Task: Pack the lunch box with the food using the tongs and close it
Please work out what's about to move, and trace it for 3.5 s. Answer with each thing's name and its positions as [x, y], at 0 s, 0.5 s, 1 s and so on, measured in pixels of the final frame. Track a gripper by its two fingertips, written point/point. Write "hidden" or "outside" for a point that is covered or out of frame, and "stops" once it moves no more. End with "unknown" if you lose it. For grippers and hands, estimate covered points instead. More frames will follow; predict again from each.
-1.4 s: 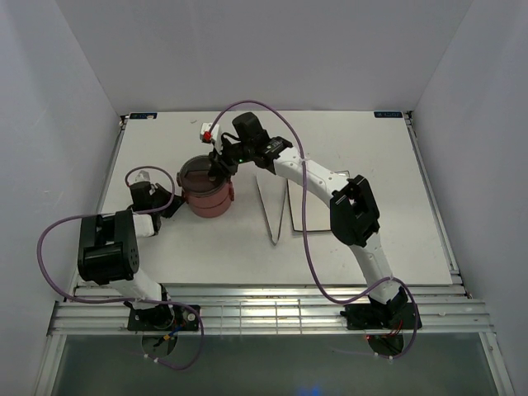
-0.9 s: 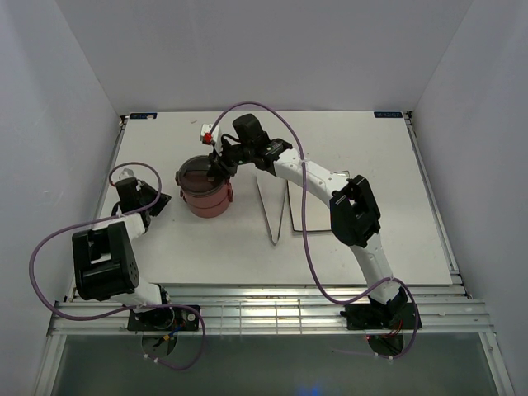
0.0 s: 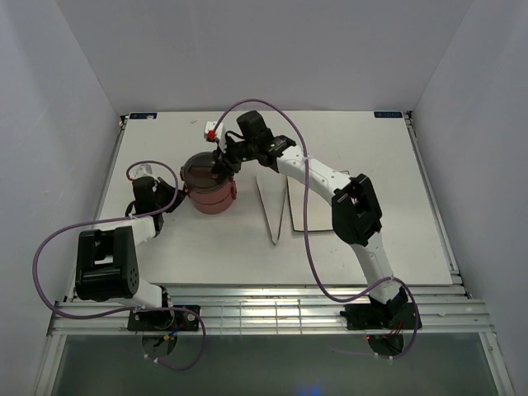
robot's left gripper: [184, 192]/[184, 192] [173, 183]/[173, 183] [191, 186]/[191, 186] [195, 182]/[195, 182] [191, 187]/[191, 187] [174, 186]/[184, 176] [176, 174]/[195, 166] [187, 195]/[207, 197]
robot's right gripper: [213, 174]/[214, 168] [212, 174]/[213, 168] [215, 175]/[215, 169] [217, 176]/[218, 170] [216, 174]/[218, 168] [216, 178]/[220, 164] [232, 183]/[244, 166] [274, 204]/[296, 191]

